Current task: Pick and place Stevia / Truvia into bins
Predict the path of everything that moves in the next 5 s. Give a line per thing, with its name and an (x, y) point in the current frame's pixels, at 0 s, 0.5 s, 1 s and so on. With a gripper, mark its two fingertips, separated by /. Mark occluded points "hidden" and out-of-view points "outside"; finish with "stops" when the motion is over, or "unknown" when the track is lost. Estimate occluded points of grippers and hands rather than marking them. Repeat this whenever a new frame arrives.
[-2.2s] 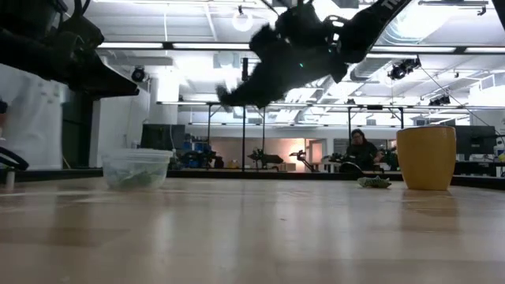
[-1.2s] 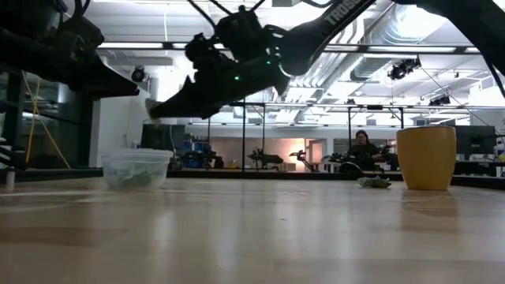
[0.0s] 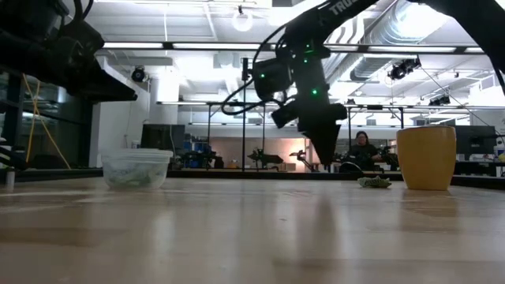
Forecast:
green sweetener packet: (373, 182) (373, 182) (373, 182) (373, 182) (375, 183) (376, 183) (362, 178) (314, 164) (245, 147) (175, 130) (144, 149)
robot's right gripper: (333, 162)/(329, 161) (353, 153)/(350, 153) (366, 175)/(360, 172) (366, 179)/(360, 175) (368, 179)/(363, 177) (376, 187)/(371, 184) (364, 181)/(363, 180) (277, 131)/(276, 131) (190, 89)/(190, 89) (151, 110)/(151, 110) (163, 109)/(166, 118)

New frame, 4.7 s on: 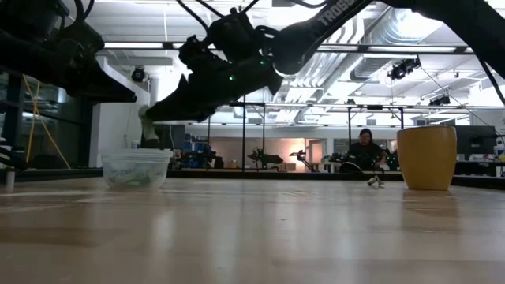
green sweetener packet: (147, 123) (141, 167) (140, 176) stops
green and white sweetener packet: (376, 182) (376, 182) (376, 182) (376, 182) (376, 182) (376, 183) (376, 184) (370, 184) (268, 138) (217, 152) (165, 165)
robot's left gripper: (135, 100)/(133, 95) (136, 97)/(132, 91) (138, 83)/(132, 77) (139, 85)/(132, 79) (139, 85)/(133, 79) (139, 86)/(133, 81) stops
robot's right gripper: (149, 113)/(150, 116) (178, 121)/(180, 130) (242, 120)/(243, 123) (337, 154)/(342, 152) (365, 166)/(372, 163) (376, 180)/(381, 176) (377, 182)/(381, 178) (369, 181)/(371, 180) (270, 139)/(270, 139) (186, 107)/(186, 107) (158, 123)/(159, 124)

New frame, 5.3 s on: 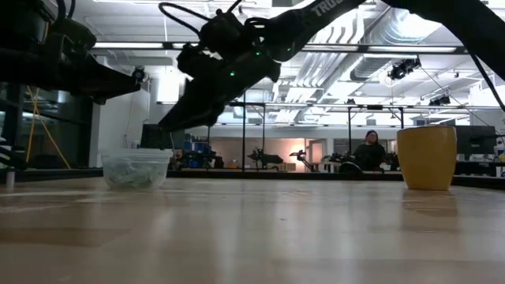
robot's left gripper: (139, 89)/(135, 83) (139, 89)/(135, 82) (139, 89)/(135, 82) (139, 89)/(135, 82) (139, 76)/(132, 68) (139, 81)/(135, 76) (125, 67)/(123, 65) (132, 74)/(127, 70) stops
robot's right gripper: (162, 121)/(164, 126) (267, 77)/(267, 79) (371, 78)/(371, 78) (389, 78)/(389, 78) stops

